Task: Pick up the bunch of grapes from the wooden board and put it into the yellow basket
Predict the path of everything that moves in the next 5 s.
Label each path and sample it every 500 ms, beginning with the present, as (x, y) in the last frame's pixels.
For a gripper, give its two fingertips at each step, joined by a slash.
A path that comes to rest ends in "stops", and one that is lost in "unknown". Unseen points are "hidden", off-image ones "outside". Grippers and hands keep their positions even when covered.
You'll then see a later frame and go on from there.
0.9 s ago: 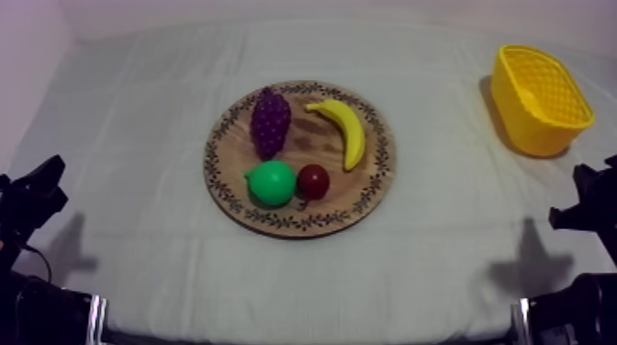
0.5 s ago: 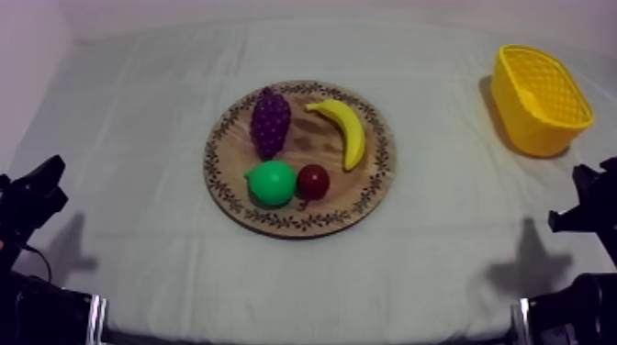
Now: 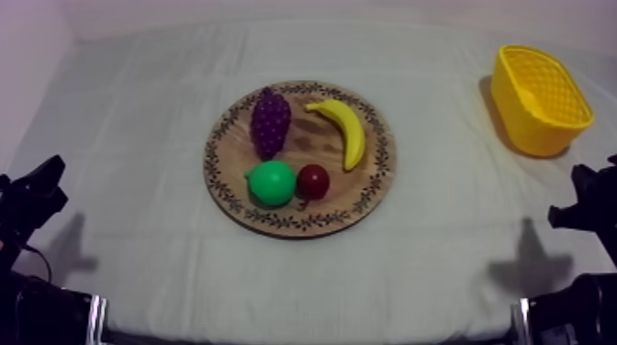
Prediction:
robot's right gripper: (582, 174)/(583, 174) (576, 150)/(577, 149) (548, 90)/(549, 90) (473, 25)/(474, 25) outside outside (261, 37)/(274, 33) (238, 60)/(299, 42) (247, 94)/(308, 74) (244, 120)/(299, 101) (251, 129)/(295, 112)

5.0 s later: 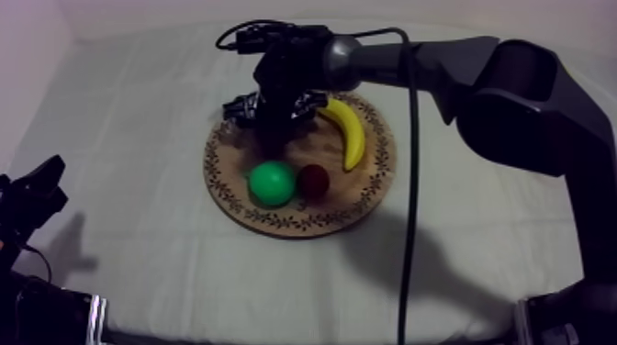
purple grape bunch: (272, 123) (309, 83) (412, 17) (527, 1) (559, 35) (567, 72) (557, 89) (547, 106) stops
robot's right gripper: (251, 129)/(295, 112) (282, 85)/(325, 68) (383, 4)/outside outside (558, 16)/(594, 17) (546, 66)/(581, 66) (520, 79)/(563, 79) (543, 56)/(588, 58) (584, 42)/(615, 45) (593, 97)/(611, 96) (585, 163)/(587, 162)

